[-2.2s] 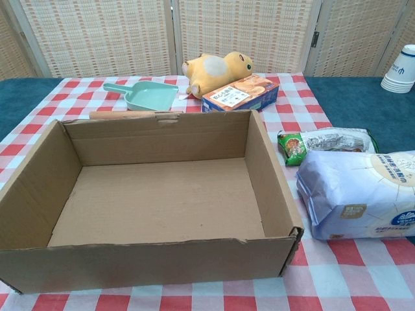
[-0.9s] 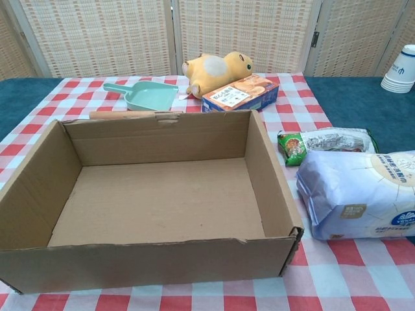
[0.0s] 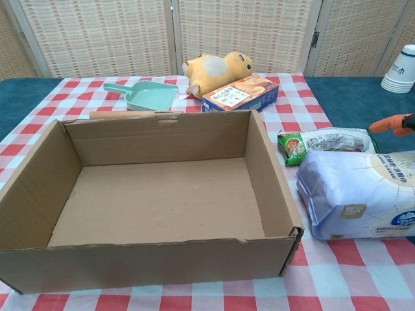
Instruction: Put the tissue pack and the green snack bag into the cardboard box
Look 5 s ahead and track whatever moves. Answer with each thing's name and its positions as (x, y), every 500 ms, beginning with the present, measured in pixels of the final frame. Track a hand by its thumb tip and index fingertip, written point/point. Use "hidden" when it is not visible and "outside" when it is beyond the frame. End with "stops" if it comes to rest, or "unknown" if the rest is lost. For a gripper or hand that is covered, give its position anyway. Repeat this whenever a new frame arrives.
lavender tissue pack: (375, 193) (375, 193) (381, 198) (388, 170) (359, 97) (251, 67) (158, 110) (142, 150) (154, 183) stops
robot hand with orange fingertips: (414, 194)/(370, 129) (414, 215)/(352, 149) (409, 219)/(361, 162) (411, 189)/(371, 132) (375, 119)/(340, 54) (265, 89)/(225, 15) (174, 130)/(138, 53) (157, 150)/(122, 77) (203, 132)/(158, 53) (296, 89)/(249, 11) (393, 101)/(342, 34)

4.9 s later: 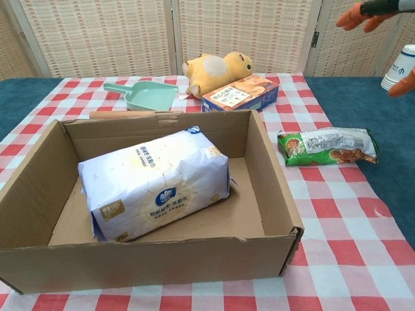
green snack bag: (328, 147) (328, 147) (328, 147) (328, 147) (328, 147) (328, 147) (331, 146) (337, 144) (339, 126) (314, 74) (268, 72)
robot hand with orange fingertips: (390, 94)/(338, 25) (407, 127)/(359, 71) (390, 147)/(348, 101) (371, 152)/(336, 110) (355, 156)/(326, 118) (347, 157)/(323, 124) (345, 157)/(326, 129) (345, 155)/(335, 128) (347, 138)/(338, 110) (323, 90)/(315, 52) (282, 88)/(272, 48)

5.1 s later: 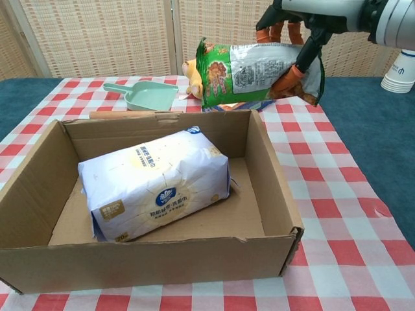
green snack bag: (259, 73) (224, 88) (195, 116) (184, 139) (182, 157) (193, 176) (198, 185) stops
robot hand with orange fingertips: (274, 89)/(263, 49) (244, 103)/(231, 60) (221, 129)/(204, 85) (214, 149)/(194, 105) (212, 164)/(190, 120) (219, 164)/(176, 110) (225, 136)/(165, 55) (285, 93)/(243, 11) (414, 65)/(396, 1) outside outside

